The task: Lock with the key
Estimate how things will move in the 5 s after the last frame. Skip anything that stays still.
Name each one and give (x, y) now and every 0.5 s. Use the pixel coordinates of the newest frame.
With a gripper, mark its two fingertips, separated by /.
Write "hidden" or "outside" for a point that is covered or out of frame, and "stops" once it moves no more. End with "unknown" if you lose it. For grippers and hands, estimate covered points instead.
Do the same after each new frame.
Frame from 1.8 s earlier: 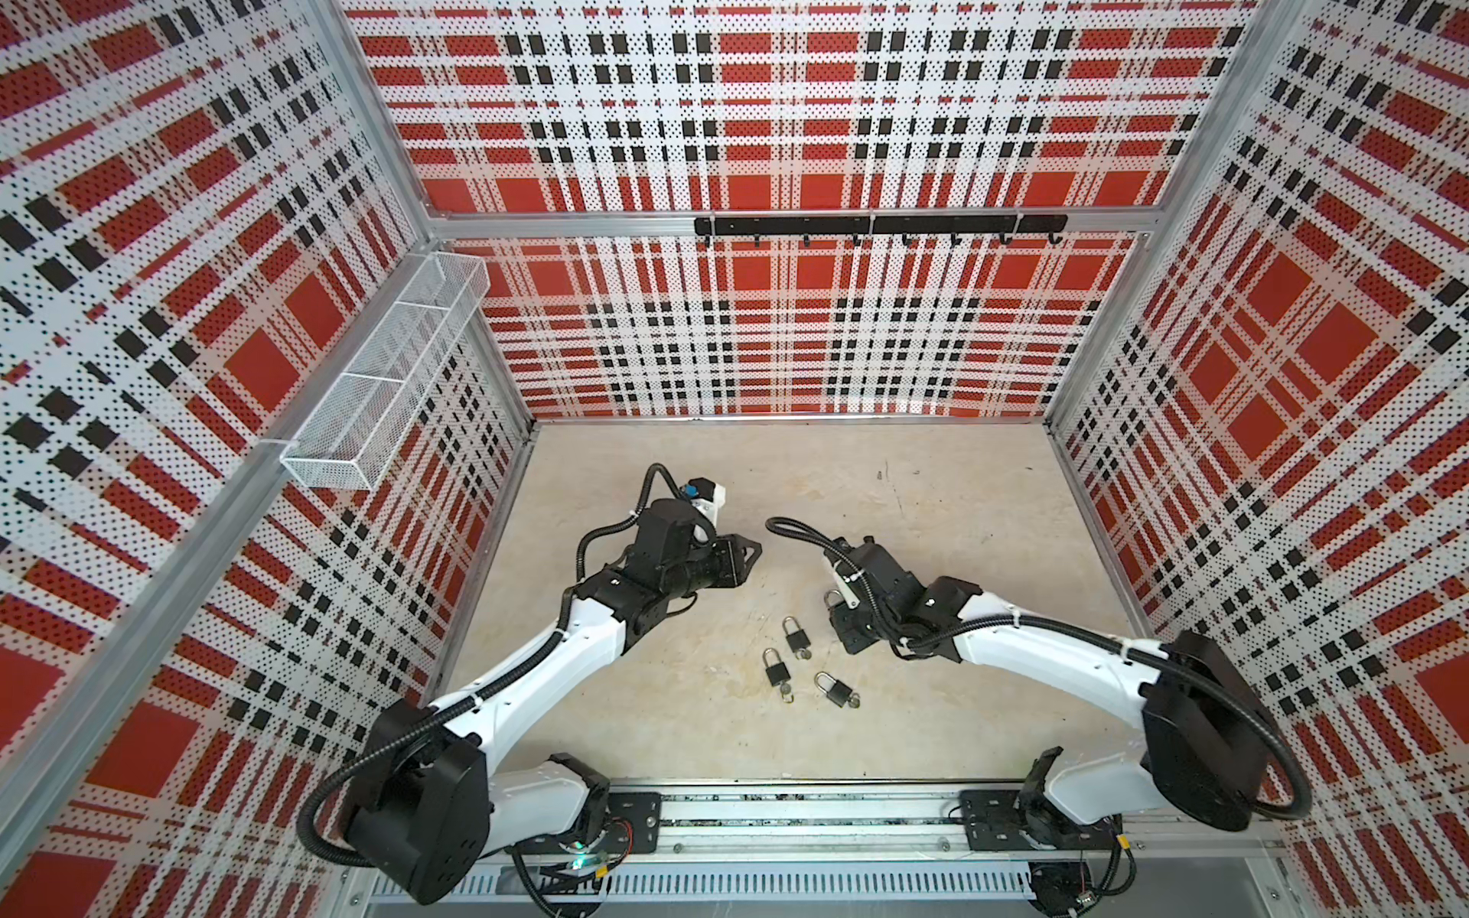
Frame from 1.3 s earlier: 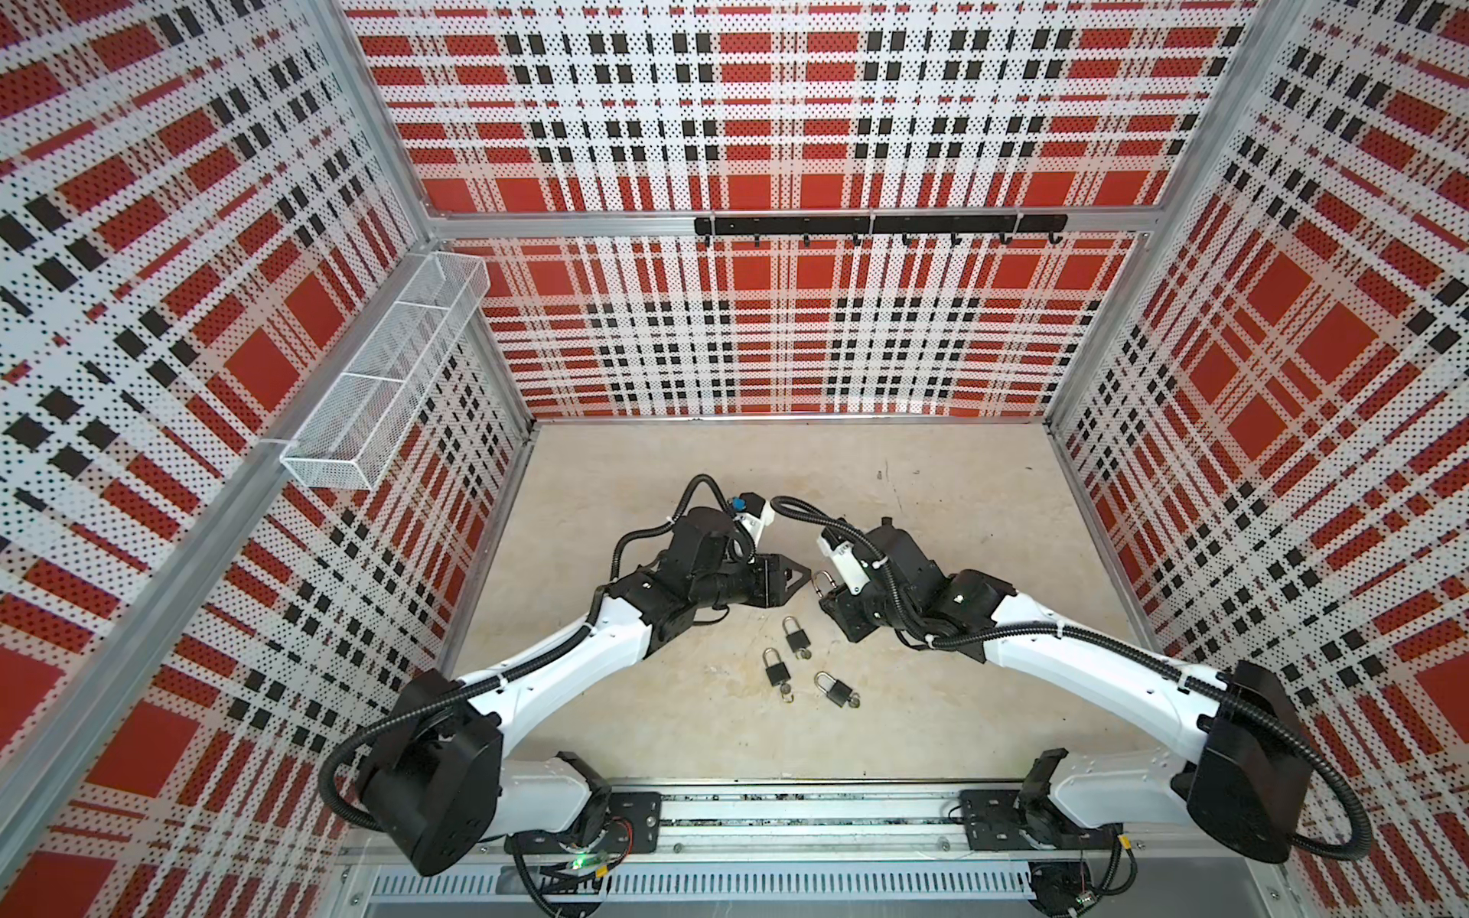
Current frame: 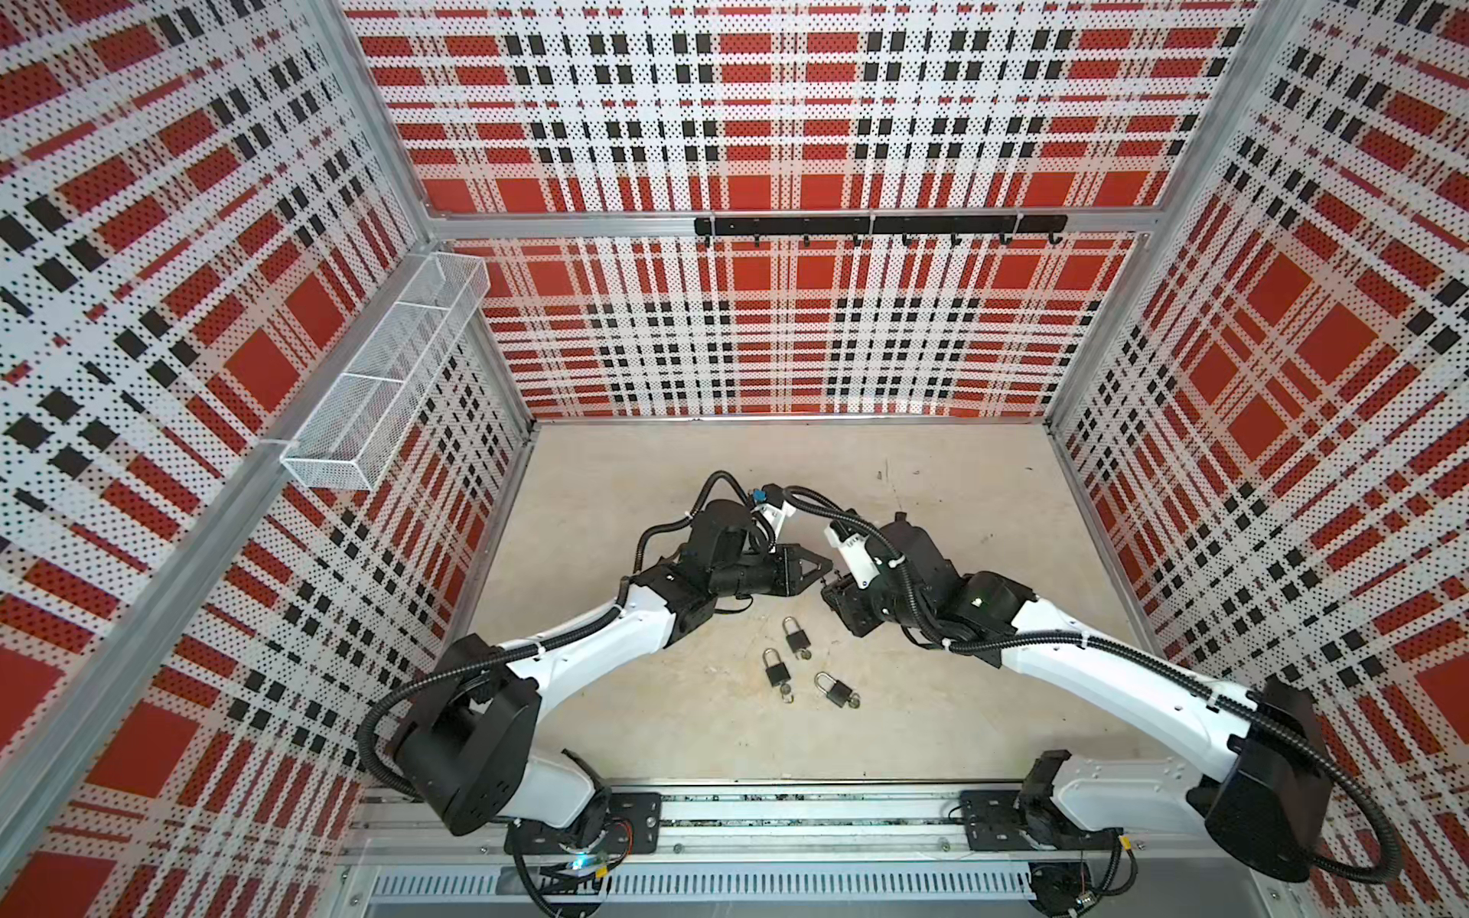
blue padlock: (833, 585) (823, 565) (826, 548) (826, 543) (823, 541) (823, 538) (828, 542) (824, 570) stops
robot's left gripper: (825, 563)/(827, 563) (808, 542)/(810, 542) (807, 530)/(808, 529) (809, 527)/(810, 526) (809, 523)/(811, 523) (806, 519)/(807, 518) (777, 509)/(787, 505) (794, 530)/(800, 530) (807, 546)/(809, 547) stops
robot's right gripper: (823, 596)/(843, 583) (844, 583)/(864, 574) (828, 568)/(846, 557) (826, 553)/(838, 546) (824, 545)/(834, 539) (822, 548)/(826, 545) (833, 557)/(836, 555) (835, 582)/(837, 580) stops

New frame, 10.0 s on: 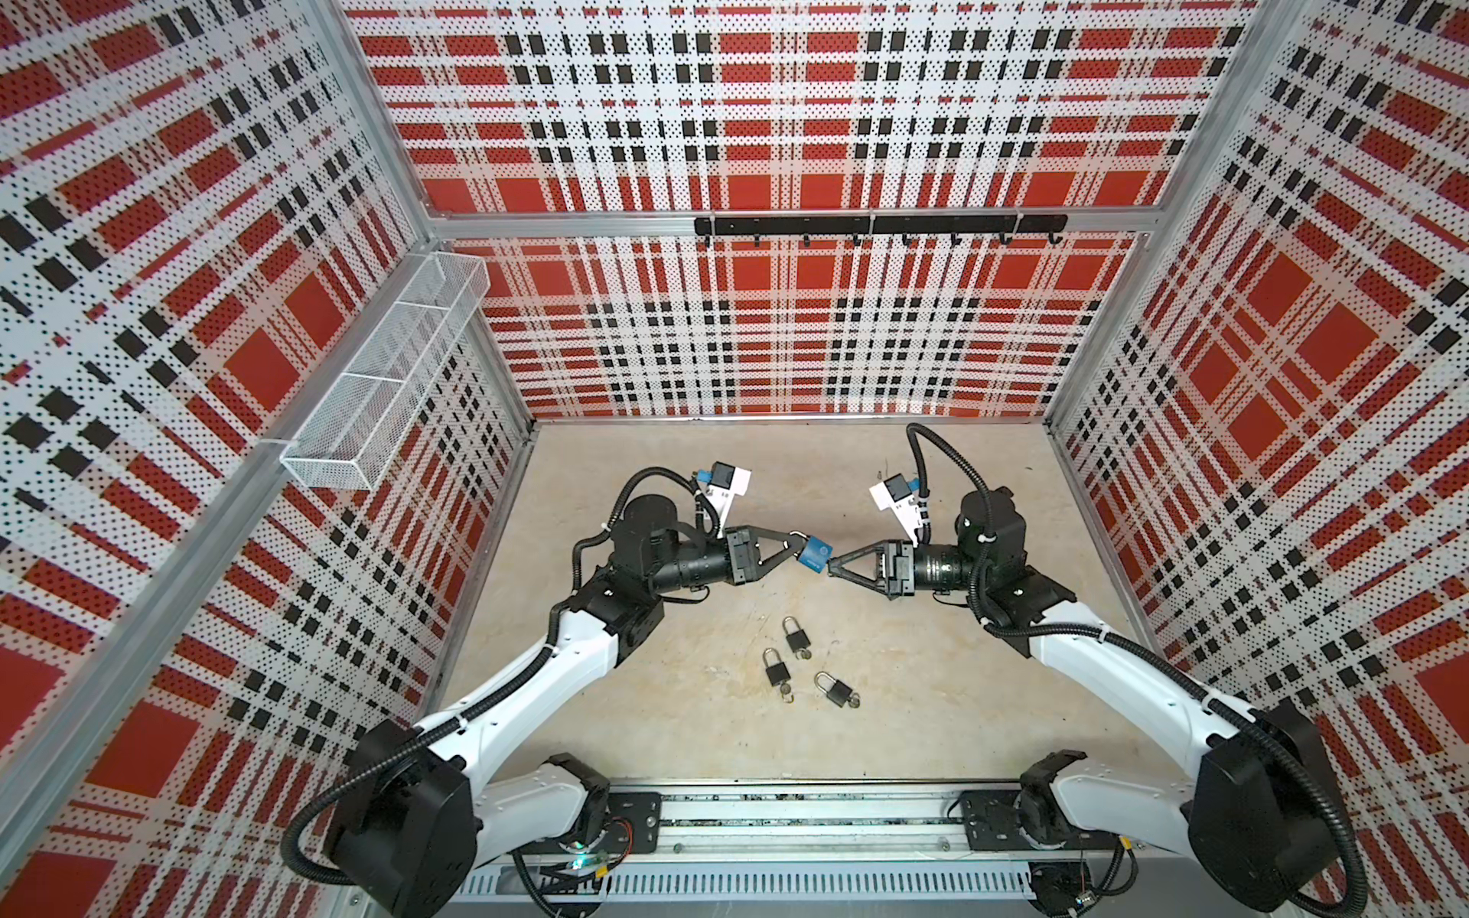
blue padlock: (810, 551) (808, 553) (799, 549) (771, 519) (829, 565) (842, 560) (832, 556) stops
small silver key: (833, 567) (831, 569) (826, 565) (840, 581) (893, 569) (900, 574) (896, 568) (881, 569) (871, 566) stops
robot's left gripper: (798, 542)/(799, 542) (794, 541)/(795, 541) (783, 535)/(784, 535) (756, 510)/(757, 510) (817, 551)/(819, 551) (839, 550)/(841, 550) (829, 549)/(831, 549) (829, 546)/(831, 546) (829, 548)/(835, 548) (825, 545)/(837, 544) (818, 535)/(832, 535)
robot's right gripper: (831, 567)/(832, 566) (831, 565)/(831, 565) (833, 564)/(833, 564) (850, 584)/(850, 584) (897, 572)/(897, 572) (904, 575)/(904, 575) (902, 572)/(902, 572) (887, 574)/(887, 574) (877, 572)/(877, 572) stops

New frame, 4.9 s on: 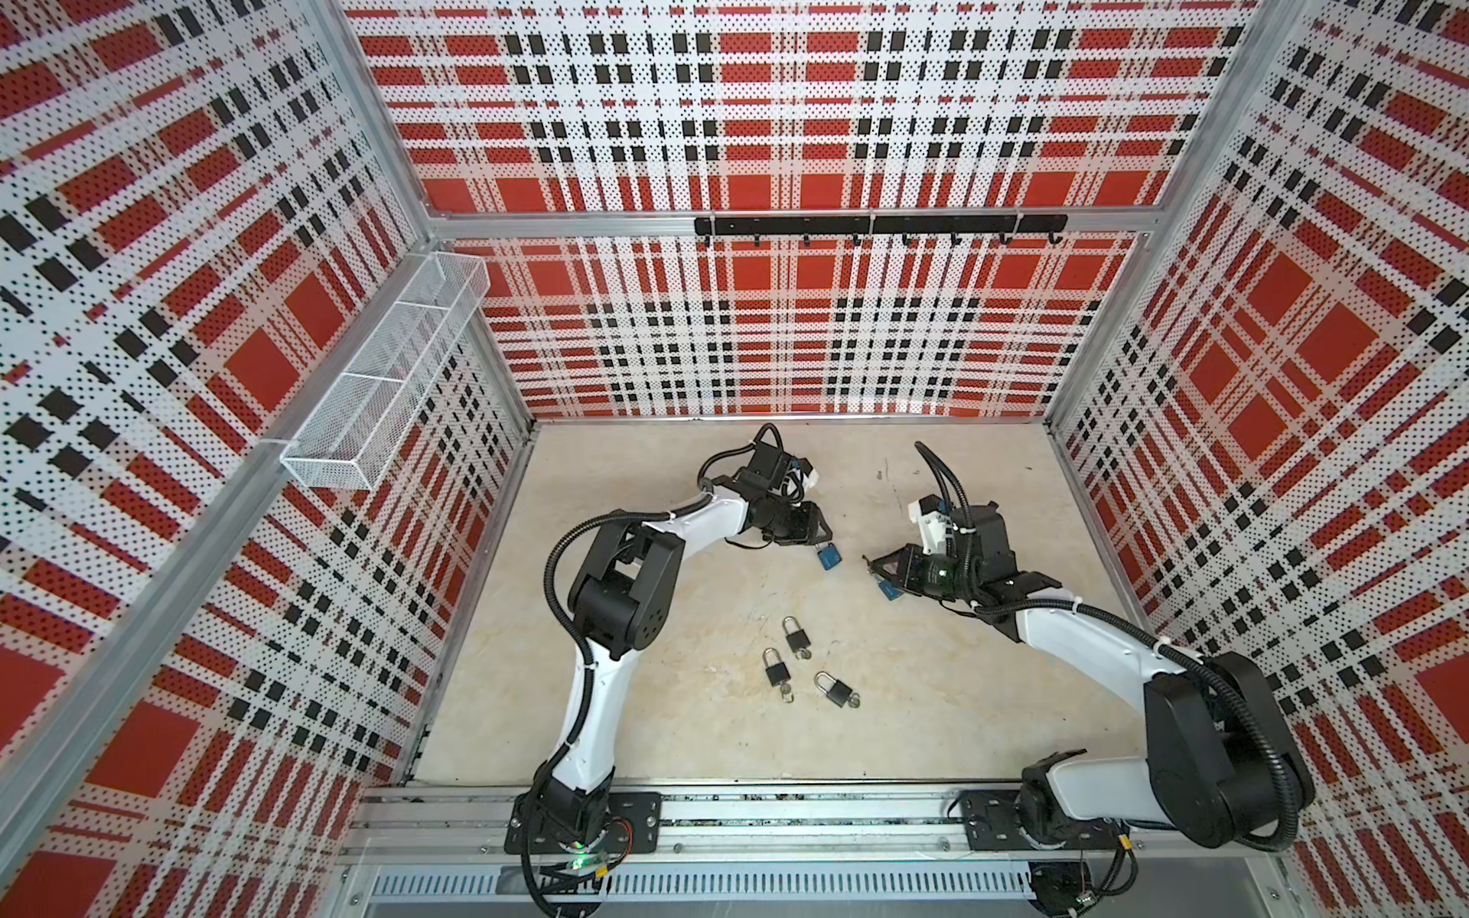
robot's left gripper: (819, 537)/(832, 537) (808, 530)/(822, 530) (773, 520)/(786, 518) (768, 528)/(782, 526) (767, 529)/(781, 527) (767, 529)/(781, 527) (772, 536)/(787, 536) (739, 555)/(754, 553) stops
robot's right gripper: (873, 566)/(873, 566) (865, 568)/(865, 568) (849, 555)/(849, 555) (842, 545)/(842, 545) (839, 548)/(844, 549) (843, 544)/(850, 545) (842, 611)/(850, 609) (831, 676)/(848, 663) (834, 696)/(850, 680) stops

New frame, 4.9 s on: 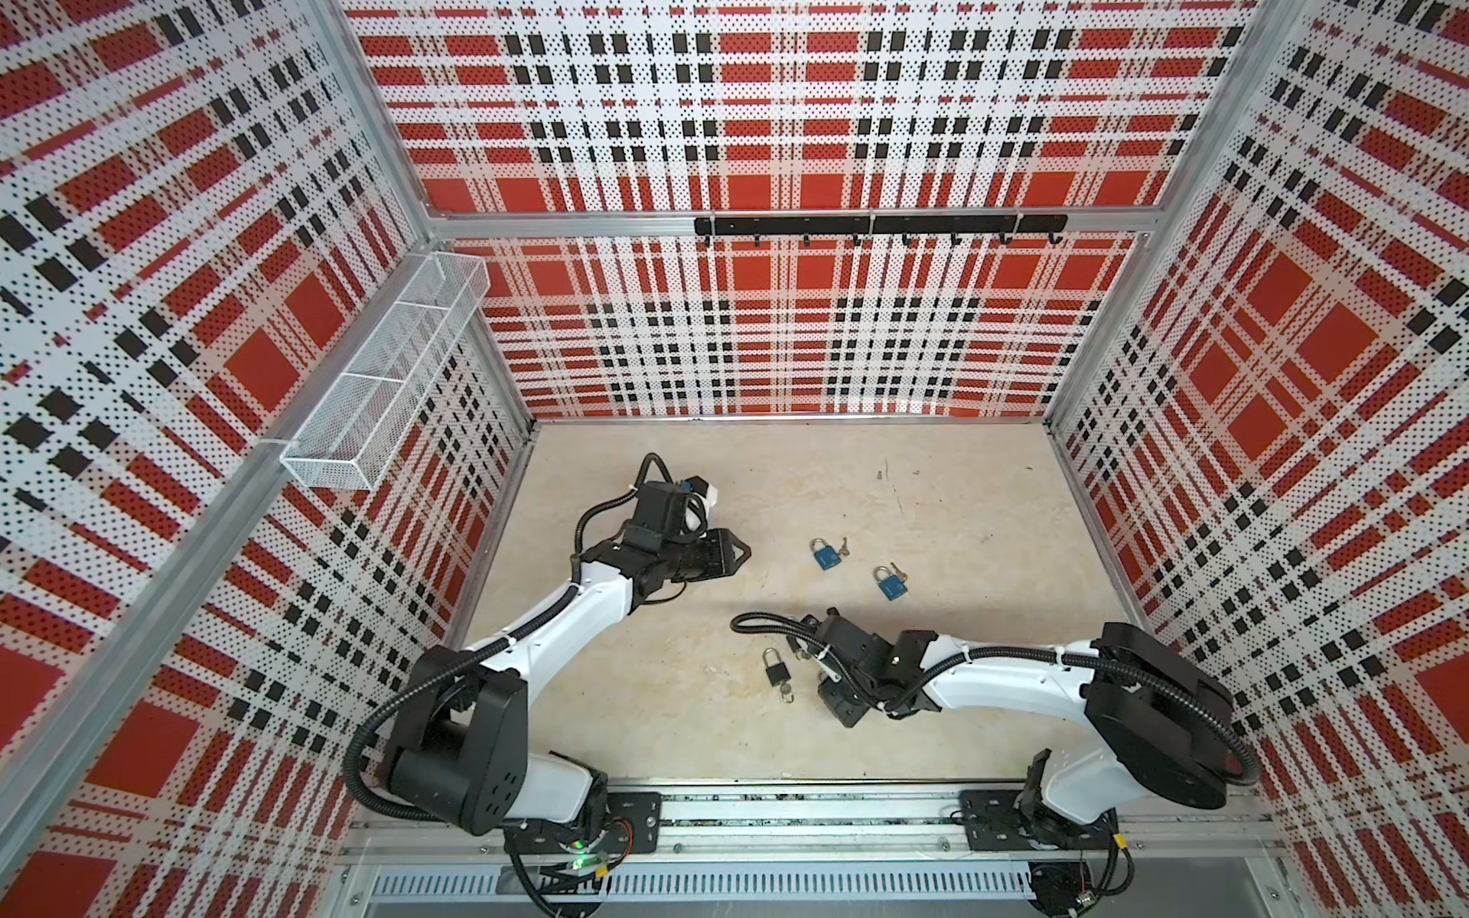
black padlock with key: hidden hidden (842, 640) (849, 624) (849, 624) (849, 624) (849, 624) (851, 617) (858, 584) (866, 555) (868, 554)
robot's left gripper: (733, 555)/(748, 552) (733, 555)/(747, 552) (747, 563)/(760, 561) (791, 578)/(803, 578) (827, 600)/(838, 601) (841, 606)/(852, 607) (845, 610)/(852, 611) (852, 606)/(853, 607) (850, 573)/(851, 573) (853, 546)/(854, 545) (858, 549)/(859, 548)
robot's right gripper: (830, 696)/(844, 681) (831, 693)/(843, 680) (832, 672)/(845, 660) (845, 630)/(859, 621) (845, 628)/(859, 618) (846, 627)/(860, 618) (846, 627)/(860, 617) (846, 626)/(864, 614) (883, 591)/(903, 586) (876, 575)/(890, 569) (873, 560)/(885, 554)

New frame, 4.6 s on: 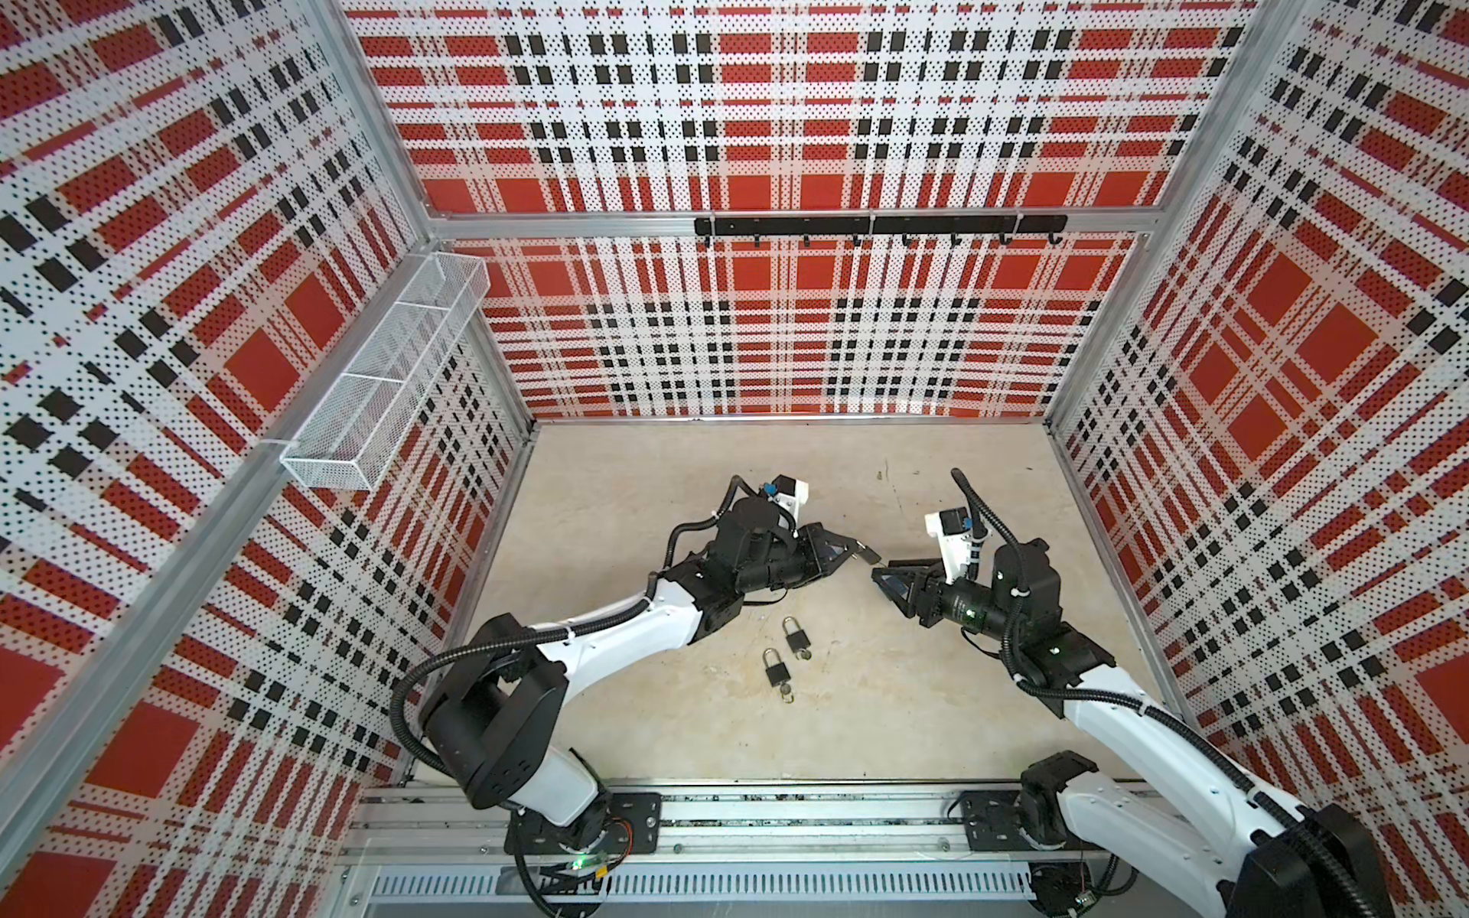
black padlock with key: (868, 553) (869, 554) (870, 555) (871, 554) (872, 553) (872, 555) (869, 555) (864, 544) (852, 565) (844, 579) (843, 582)
robot's left gripper: (855, 546)/(856, 545) (858, 549)/(859, 548) (859, 547)/(860, 546) (860, 546)/(861, 545) (861, 543)/(862, 542) (861, 544)/(862, 544) (858, 543)/(859, 542) (841, 537)/(849, 532) (811, 524)/(819, 521) (824, 555)/(829, 554) (826, 561)/(831, 560)
robot's right gripper: (874, 572)/(888, 566) (873, 561)/(883, 555) (868, 560)/(878, 555) (863, 562)/(873, 557) (864, 563)/(869, 560) (865, 560)/(873, 556) (865, 561)/(869, 559) (863, 556)/(867, 554) (853, 577)/(855, 575) (849, 589)/(851, 587) (849, 591)/(850, 590)

